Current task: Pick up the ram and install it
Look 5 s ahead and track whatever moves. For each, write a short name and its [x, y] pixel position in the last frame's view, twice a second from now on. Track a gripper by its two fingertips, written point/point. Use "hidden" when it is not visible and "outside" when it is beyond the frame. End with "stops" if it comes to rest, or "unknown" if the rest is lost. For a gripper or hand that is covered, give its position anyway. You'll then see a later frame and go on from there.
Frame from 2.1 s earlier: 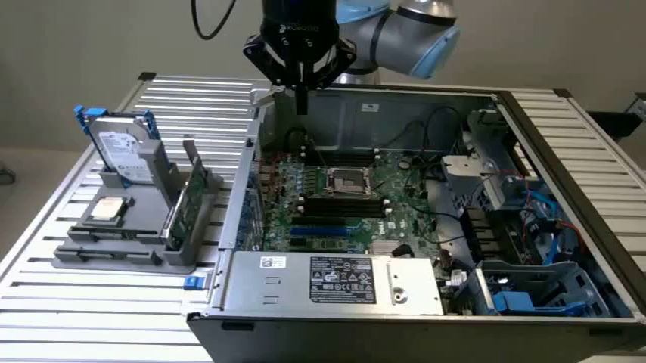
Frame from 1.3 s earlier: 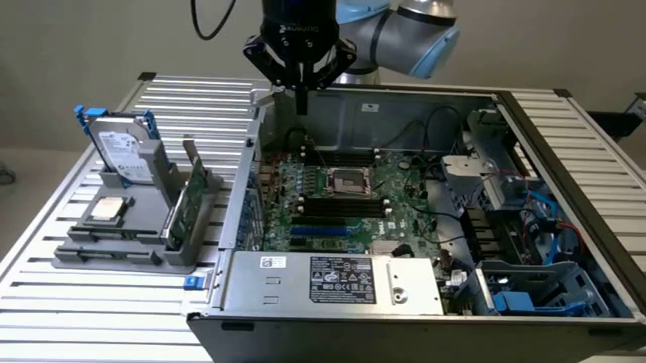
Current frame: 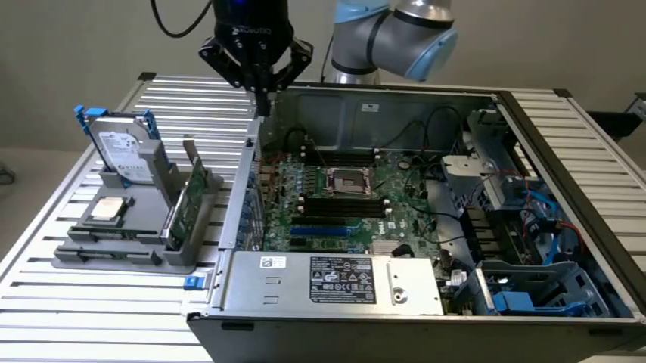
gripper: [266, 111]/[265, 111] [248, 112]/[248, 112] [231, 115]/[231, 115] [214, 118]/[214, 118] [197, 123]/[197, 123] [182, 130]/[181, 130] [170, 137]/[169, 137] [159, 144]/[159, 143] [147, 148]/[147, 148] [132, 152]/[132, 152] [116, 156]/[115, 156]

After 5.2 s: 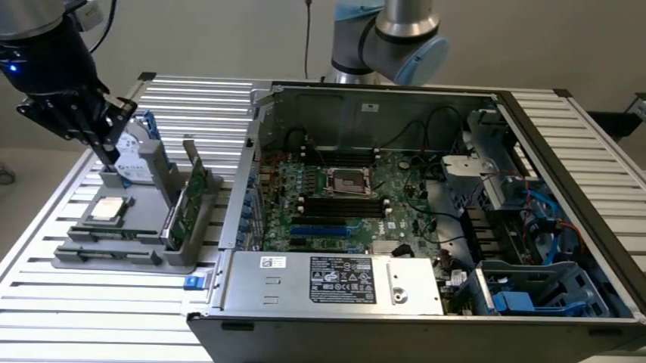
gripper: [112, 159]/[111, 159] [105, 169]/[104, 169] [99, 176]/[99, 176] [96, 181]/[95, 181] [95, 186]/[94, 186] [94, 191]/[94, 191] stops

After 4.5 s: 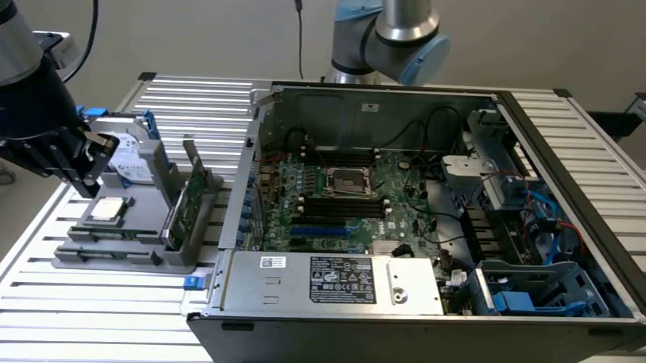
gripper: [91, 192]/[91, 192] [90, 194]/[89, 194] [90, 195]/[89, 195] [90, 197]/[89, 197] [90, 198]/[89, 198] [90, 200]/[90, 201] [91, 203]/[90, 203] [91, 205]/[91, 205] [92, 207]/[91, 207] stops

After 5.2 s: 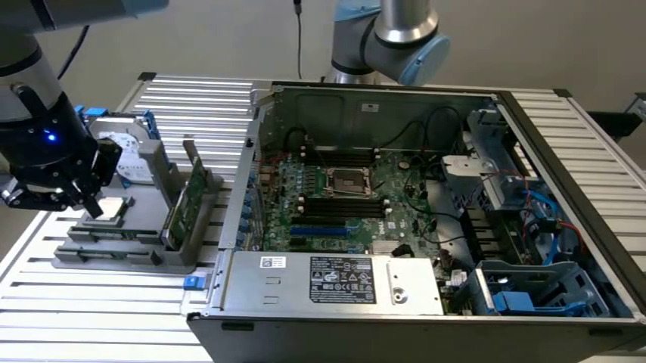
gripper: [93, 213]/[93, 213] [94, 215]/[94, 216] [95, 218]/[95, 218] [96, 218]/[96, 219] [98, 216]/[98, 217] [99, 216]/[99, 216] [101, 217]/[101, 217] [103, 217]/[103, 218] [104, 216]/[101, 221] [106, 216]/[97, 233] [105, 228]/[96, 245]

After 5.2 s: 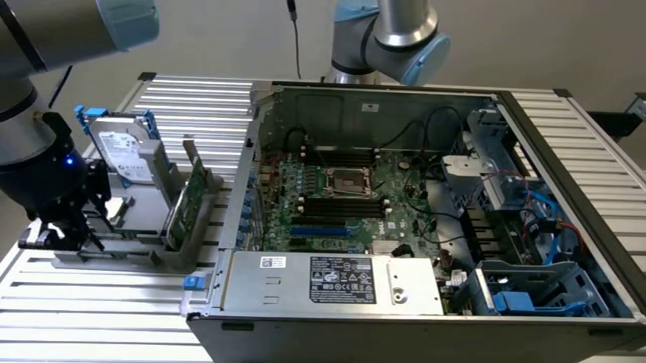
gripper: [105, 233]/[95, 250] [105, 239]/[96, 256] [103, 242]/[94, 259] [103, 244]/[95, 261] [107, 243]/[99, 260] [110, 243]/[102, 259] [113, 245]/[105, 261] [113, 246]/[106, 262] [112, 249]/[107, 260] stops

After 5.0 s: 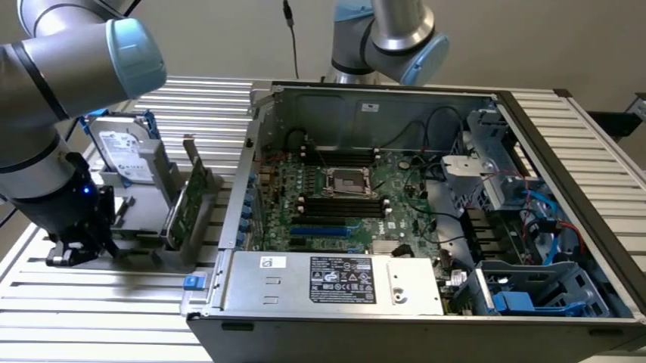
green RAM module: [105, 255] [102, 251] [97, 243] [92, 234] [87, 224] [86, 212] [85, 199] [85, 187] [87, 177] [96, 172] [101, 169]
gripper: [109, 253]/[108, 256] [105, 250]/[104, 253] [99, 243]/[98, 245] [92, 234]/[91, 236] [87, 224]/[85, 227] [84, 211]/[83, 214] [85, 199]/[84, 201] [87, 186]/[85, 188] [90, 176]/[89, 179] [98, 171]/[96, 173] [112, 166]/[111, 168]

